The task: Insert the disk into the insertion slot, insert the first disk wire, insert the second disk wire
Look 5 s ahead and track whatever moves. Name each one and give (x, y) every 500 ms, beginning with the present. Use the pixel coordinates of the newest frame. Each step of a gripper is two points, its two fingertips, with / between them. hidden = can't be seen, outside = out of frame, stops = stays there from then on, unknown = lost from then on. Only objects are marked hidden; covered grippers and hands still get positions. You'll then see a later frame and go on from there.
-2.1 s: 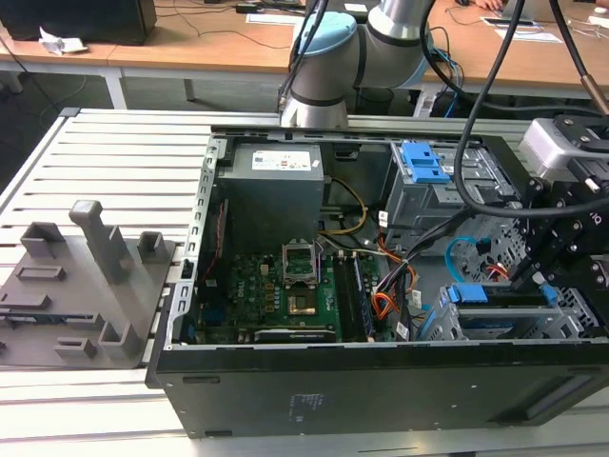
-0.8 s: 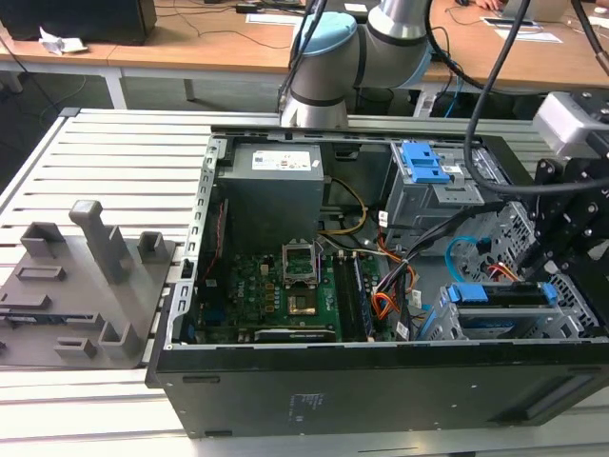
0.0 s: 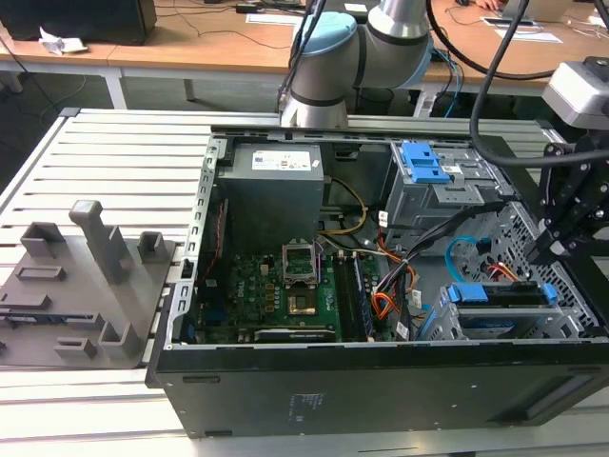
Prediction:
gripper: (536, 258)/(537, 259) (519, 258)/(520, 259) (519, 258)/(519, 259) (519, 258)/(519, 259) (519, 258)/(519, 259) (514, 250)/(524, 267) (513, 250)/(524, 267) (499, 227)/(509, 242) (488, 226)/(498, 241) (477, 232)/(487, 247) (473, 237)/(484, 251)

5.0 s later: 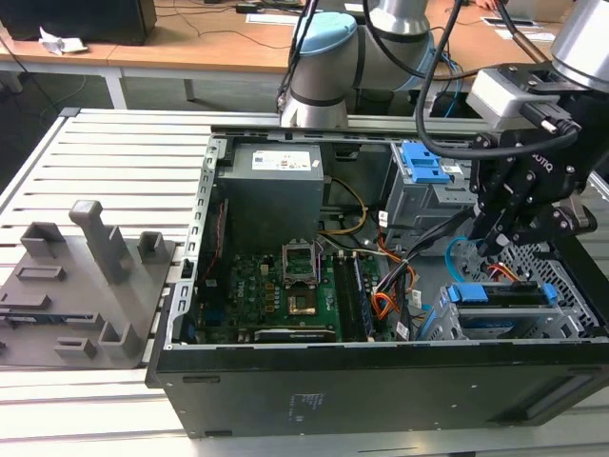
blue SATA data cable: (457, 250) (457, 249) (457, 249) (457, 249) (460, 253) (464, 257) (467, 261) (468, 262) (469, 262) stops
gripper: (473, 237)/(484, 251) (472, 239)/(483, 254) (476, 244)/(480, 249) (478, 247)/(481, 252) (485, 262)/(488, 268) (492, 272)/(496, 278) (497, 278)/(501, 283) stops

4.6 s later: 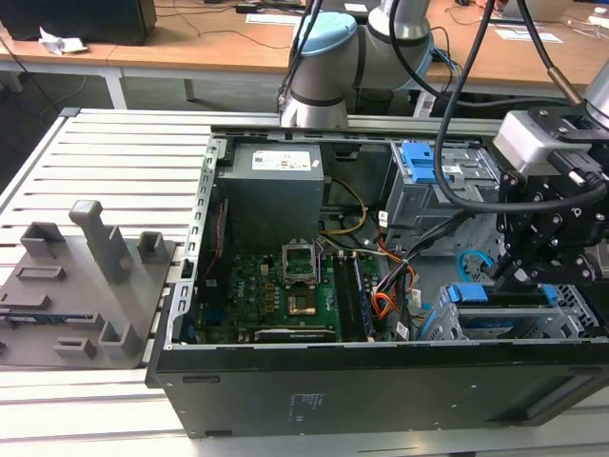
gripper: (497, 278)/(501, 283) (497, 278)/(500, 283) (497, 277)/(499, 282) (500, 278)/(502, 283) (500, 278)/(502, 283) (501, 278)/(503, 283) (501, 279)/(503, 285) (500, 282)/(503, 287) (500, 283)/(502, 288) (505, 272)/(510, 283) (515, 264)/(516, 265)

